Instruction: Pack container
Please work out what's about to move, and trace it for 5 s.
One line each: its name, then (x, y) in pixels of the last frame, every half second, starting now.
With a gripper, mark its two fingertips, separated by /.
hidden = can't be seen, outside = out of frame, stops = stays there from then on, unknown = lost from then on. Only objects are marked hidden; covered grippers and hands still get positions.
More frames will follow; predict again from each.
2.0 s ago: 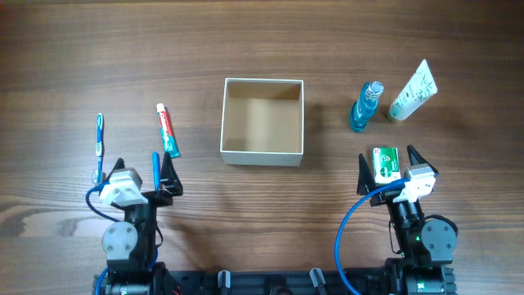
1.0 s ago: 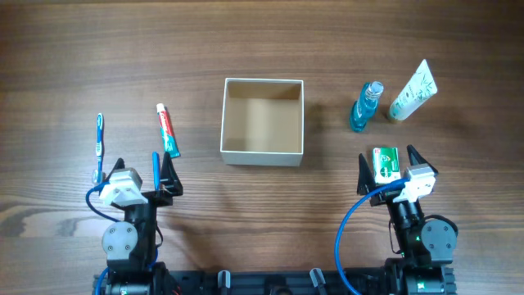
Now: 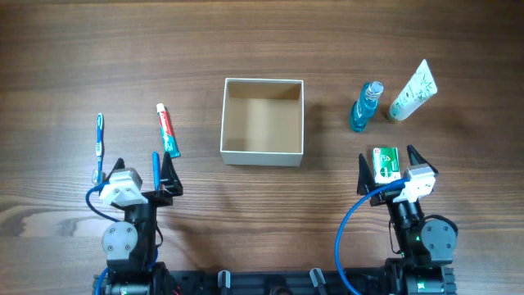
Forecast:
robot's left gripper: (123, 159)/(166, 154) (123, 159)/(166, 154) (123, 159)/(166, 154) (125, 163)/(167, 157) (124, 165)/(164, 150) (124, 150)/(165, 132) (131, 151)/(171, 133) stops
robot's right gripper: (363, 155)/(407, 147) (363, 155)/(407, 147) (363, 155)/(406, 147) (364, 147)/(405, 143) (358, 133)/(398, 133) (362, 105)/(402, 107) (358, 83)/(394, 88) (358, 85)/(384, 89) (365, 86)/(378, 88) stops

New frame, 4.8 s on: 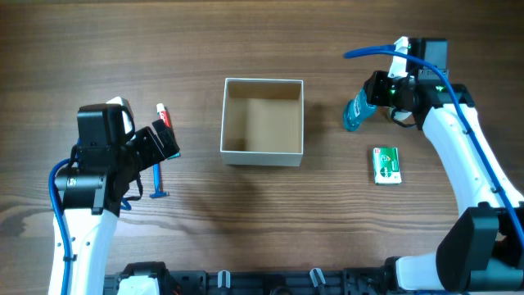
blue mouthwash bottle: (361, 107) (348, 96) (276, 87) (264, 92) (252, 97) (240, 102) stops
robot's right gripper: (367, 85)/(378, 87) (348, 63)/(362, 63) (272, 51)/(286, 50) (249, 64)/(262, 64) (242, 72)/(254, 71) (235, 73)/(254, 72) (230, 84)/(259, 79) (269, 73)/(317, 61) (421, 54)/(471, 64) (402, 81)/(443, 83) (410, 81)/(431, 83)

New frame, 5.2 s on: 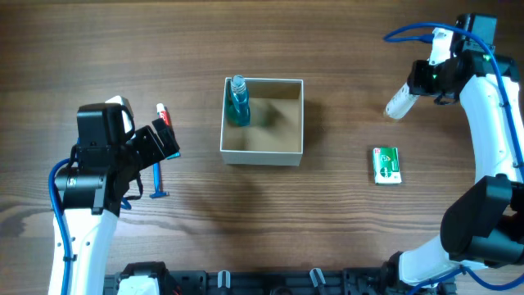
white lotion tube: (409, 92) (411, 93) (410, 82) (364, 72) (295, 82) (285, 87) stops
robot's right gripper: (410, 81)/(428, 83) (415, 81)/(421, 82) (420, 78)/(424, 78) (357, 65)/(362, 64) (288, 84)/(293, 83) (281, 86)/(285, 86) (289, 80)/(300, 80) (283, 77)/(305, 78) (297, 76)/(325, 75) (389, 115)/(434, 131) (368, 140)/(407, 150)

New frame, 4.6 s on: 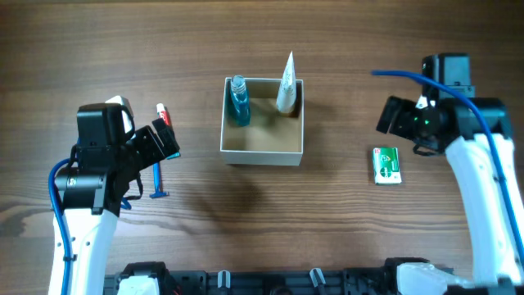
green and white soap bar: (386, 166) (386, 166) (386, 166) (386, 166) (385, 166) (383, 165) (359, 150) (321, 128) (283, 105) (277, 106) (271, 108)
robot's right gripper: (384, 122)/(427, 136) (368, 143)/(407, 152) (366, 161)/(403, 165) (363, 163)/(400, 166) (363, 164)/(397, 167) (370, 163)/(390, 165) (373, 162)/(391, 165) (353, 93)/(374, 95) (269, 103)/(290, 98) (255, 98)/(275, 93) (255, 100)/(275, 95)

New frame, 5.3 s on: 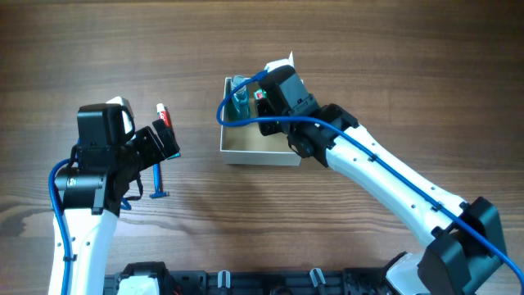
green and white soap bar: (268, 109) (268, 120) (268, 122) (271, 126) stops
robot's left gripper: (132, 151)/(171, 133) (132, 151)/(171, 133) (132, 151)/(171, 133) (132, 151)/(171, 133) (132, 152)/(171, 133) (145, 118)/(179, 98) (154, 136)/(186, 118) (151, 137)/(185, 123) (156, 135)/(180, 124) (164, 132)/(172, 129) (167, 131)/(169, 130)
robot's right gripper: (259, 107)/(279, 102) (260, 119)/(279, 115) (259, 121)/(280, 116) (256, 119)/(287, 113) (340, 94)/(384, 106) (336, 112)/(376, 121) stops

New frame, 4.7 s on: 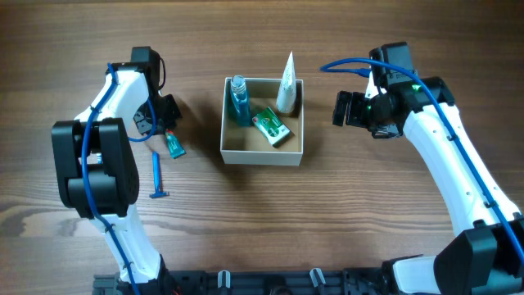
red and teal toothpaste tube: (169, 133) (165, 121) (161, 109) (238, 122) (254, 138) (255, 145) (254, 149) stops
robot's left gripper: (166, 132)/(171, 130) (167, 129)/(168, 129) (163, 101)/(163, 101) (253, 119)/(253, 120) (267, 128)/(267, 129) (267, 130)/(267, 132) (266, 126)/(268, 141) (212, 102)/(244, 138) (123, 133)/(162, 124) (142, 166)/(176, 155) (146, 178)/(181, 167)
robot's right gripper: (336, 115)/(376, 123) (336, 115)/(376, 123) (336, 115)/(376, 123) (336, 115)/(376, 123) (336, 115)/(376, 123) (375, 106)/(411, 126) (385, 108)/(420, 130) stops

